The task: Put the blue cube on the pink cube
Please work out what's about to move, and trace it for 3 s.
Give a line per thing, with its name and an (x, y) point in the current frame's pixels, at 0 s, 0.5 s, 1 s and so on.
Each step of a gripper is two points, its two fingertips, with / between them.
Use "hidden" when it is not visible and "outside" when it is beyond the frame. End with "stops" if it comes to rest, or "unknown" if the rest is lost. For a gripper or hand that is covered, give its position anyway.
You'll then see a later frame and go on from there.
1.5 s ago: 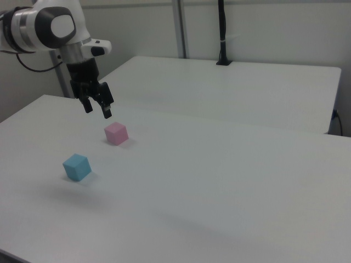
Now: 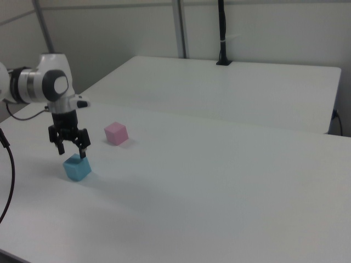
blue cube: (77, 167) (88, 146) (100, 125) (111, 104) (111, 114) (112, 121) (112, 121)
gripper: (83, 157)/(64, 154) (83, 174)/(66, 171) (85, 134)/(73, 131) (117, 111)/(106, 108) (115, 122)/(105, 119) (116, 128)/(102, 125) (112, 109)/(95, 105)

